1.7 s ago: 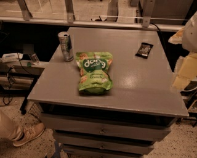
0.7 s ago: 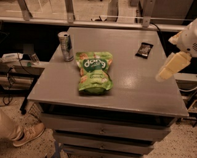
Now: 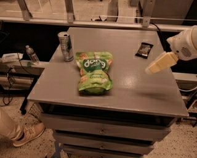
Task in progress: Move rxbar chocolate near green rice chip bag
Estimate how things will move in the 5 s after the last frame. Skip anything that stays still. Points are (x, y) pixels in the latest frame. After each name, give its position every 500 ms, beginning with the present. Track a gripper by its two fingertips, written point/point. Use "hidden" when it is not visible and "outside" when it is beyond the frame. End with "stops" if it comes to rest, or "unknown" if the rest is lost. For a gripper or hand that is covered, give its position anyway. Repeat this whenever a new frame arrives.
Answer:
black rxbar chocolate bar: (144, 50) (144, 50) (144, 50) (144, 50) (144, 50) (144, 50) (144, 50) (144, 50) (142, 50) (140, 50) (140, 50)
robot gripper: (147, 72)/(148, 68) (142, 68)/(144, 64) (136, 63)/(139, 60) (130, 58)/(132, 55) (123, 52)/(126, 50) (126, 52)/(130, 49) (128, 52)/(132, 48) (129, 52)/(133, 48) (131, 51)/(135, 48) (133, 51)/(137, 47) (133, 51)/(136, 47)

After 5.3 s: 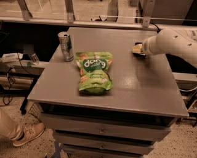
black rxbar chocolate bar: (140, 50) (140, 50) (140, 48) (140, 44) (141, 41) (139, 35) (131, 36) (124, 47) (120, 57) (119, 62) (118, 68)
robot gripper: (133, 50)/(136, 47) (133, 50)/(136, 47) (134, 48)/(137, 45) (135, 45)/(138, 42) (136, 43)/(139, 39) (135, 37)/(138, 33) (130, 39)/(133, 34) (124, 49)/(126, 42) (121, 60)/(122, 52) (120, 64)/(120, 56) (119, 65)/(120, 61)

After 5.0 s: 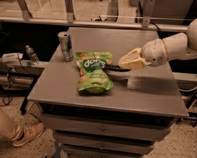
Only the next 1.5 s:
black rxbar chocolate bar: (118, 68) (117, 70) (119, 76) (120, 76)
robot gripper: (119, 65)/(120, 61) (118, 67)/(119, 60) (118, 72)/(117, 57) (123, 79)/(120, 51)

